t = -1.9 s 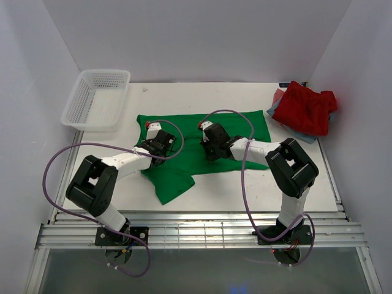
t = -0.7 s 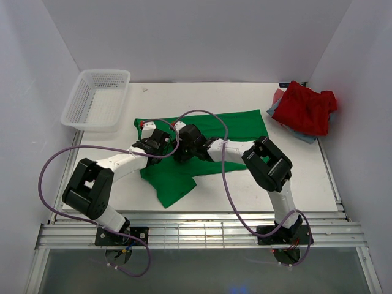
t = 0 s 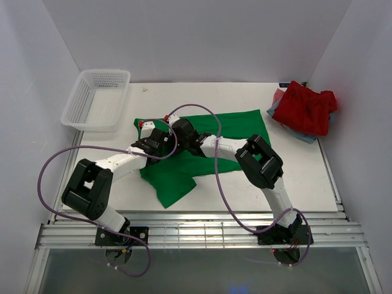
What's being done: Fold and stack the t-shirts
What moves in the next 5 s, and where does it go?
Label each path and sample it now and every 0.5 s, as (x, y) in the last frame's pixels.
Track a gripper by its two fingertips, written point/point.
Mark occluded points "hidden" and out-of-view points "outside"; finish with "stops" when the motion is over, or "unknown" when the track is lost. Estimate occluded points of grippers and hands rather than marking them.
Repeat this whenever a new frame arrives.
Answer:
robot's left gripper: (145, 156)/(145, 156) (145, 155)/(145, 155) (145, 154)/(145, 154) (145, 154)/(145, 154) (147, 156)/(147, 156) (146, 165)/(159, 163) (149, 169)/(162, 165) (164, 201)/(173, 200) (164, 206)/(173, 205) (160, 207)/(170, 205) (160, 207)/(169, 205)
robot's right gripper: (167, 150)/(171, 147) (169, 152)/(174, 149) (172, 153)/(176, 151) (175, 152)/(175, 152) (178, 151)/(178, 151) (179, 157)/(182, 154) (198, 150)/(205, 147) (249, 159)/(258, 159) (256, 164)/(265, 164) (258, 163)/(266, 163) (263, 162)/(271, 163)

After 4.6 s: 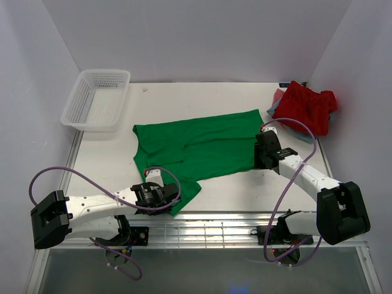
green t-shirt: (197, 151) (197, 151) (197, 151) (197, 151) (197, 151) (198, 147) (198, 140) (200, 138) (200, 137) stops
robot's left gripper: (158, 209)/(168, 206) (163, 206)/(172, 204) (168, 203)/(174, 202) (172, 202)/(172, 202) (169, 197)/(169, 197) (163, 166)/(163, 166) (164, 143)/(164, 143) (160, 142)/(160, 142) (156, 137)/(156, 137) stops
robot's right gripper: (259, 163)/(268, 163) (263, 162)/(272, 162) (270, 163)/(279, 164) (273, 163)/(276, 164) (273, 160)/(273, 160) (269, 147)/(269, 147) (266, 134)/(266, 134) (263, 129)/(263, 129) (263, 122)/(263, 122) (262, 118)/(262, 118) (257, 113)/(257, 113)

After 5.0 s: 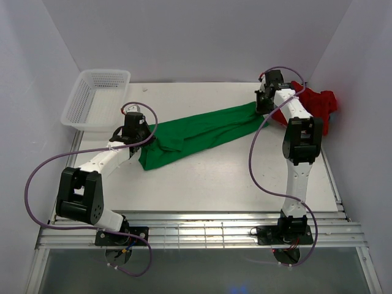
robot's left gripper: (153, 137)/(153, 137) (152, 136)/(152, 136) (152, 146)/(152, 146) (154, 152)/(154, 152) (156, 139)/(156, 139) (154, 137)/(154, 137) (154, 136)/(154, 136) (153, 134)/(153, 134) (155, 128)/(155, 128) (141, 137)/(155, 128) (144, 122)/(155, 115)
robot's right gripper: (257, 115)/(257, 115) (261, 136)/(261, 136) (269, 149)/(269, 149) (267, 142)/(267, 142) (261, 130)/(261, 130) (260, 122)/(260, 122) (261, 119)/(261, 119) (248, 116)/(253, 117) (248, 111)/(253, 112) (224, 117)/(228, 117) (192, 112)/(196, 111)

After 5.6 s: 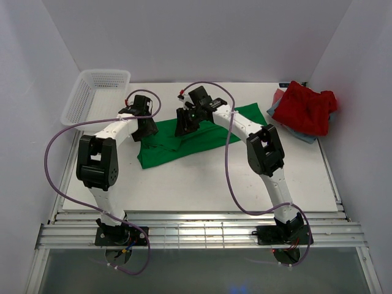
robot's left gripper: (141, 140)/(153, 134) (145, 143)/(153, 140) (149, 140)/(152, 139) (153, 123)/(156, 122) (151, 128)/(156, 124) (154, 131)/(159, 127) (160, 146)/(162, 145) (159, 156)/(161, 155) stops
robot's right gripper: (176, 135)/(180, 135) (178, 147)/(183, 146) (179, 148)/(183, 147) (179, 145)/(184, 144) (176, 142)/(180, 141) (173, 152)/(178, 151) (169, 147)/(174, 147) (170, 147)/(173, 147) (171, 139)/(171, 139) (171, 127)/(171, 127) (178, 115)/(185, 114)

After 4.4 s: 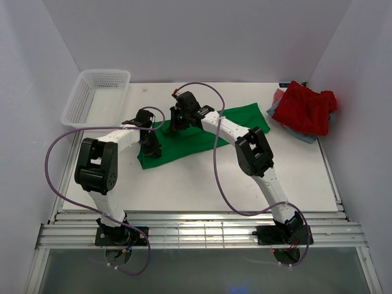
robot's left gripper: (159, 157)/(161, 156) (159, 157)/(161, 156) (159, 157)/(161, 156) (159, 158)/(160, 157) (159, 156)/(161, 155) (159, 158)/(160, 157) (157, 144)/(158, 144) (153, 124)/(154, 123) (155, 117)/(156, 117) stops
robot's right gripper: (170, 129)/(170, 129) (175, 119)/(182, 118) (234, 89)/(235, 89) (243, 109)/(243, 109) (247, 129)/(247, 129) (247, 135)/(247, 135) (239, 161)/(239, 161) (230, 175)/(230, 175) (221, 172)/(221, 172) (239, 156)/(239, 156) (239, 164)/(239, 164)

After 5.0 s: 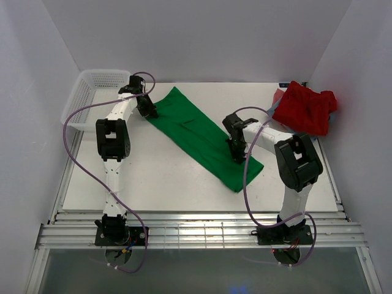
green t-shirt: (202, 138) (198, 148) (202, 151) (203, 151) (203, 151) (203, 151) (203, 151) (203, 151) (204, 153) (201, 150) (204, 144)
robot's left gripper: (156, 117)/(157, 117) (161, 113)/(162, 113) (178, 109)/(182, 107) (171, 95)/(180, 89) (182, 115)/(187, 112) (183, 124)/(188, 122) (182, 126)/(187, 124) (182, 127)/(186, 125) (184, 129)/(187, 127) (187, 123)/(191, 121) (188, 119)/(192, 117)
robot's right gripper: (239, 164)/(239, 164) (221, 182)/(221, 182) (199, 179)/(199, 179) (219, 138)/(219, 138) (224, 133)/(224, 133) (222, 134)/(222, 134) (221, 127)/(221, 127) (217, 132)/(217, 132) (218, 142)/(218, 142) (216, 142)/(216, 142) (222, 133)/(222, 133)

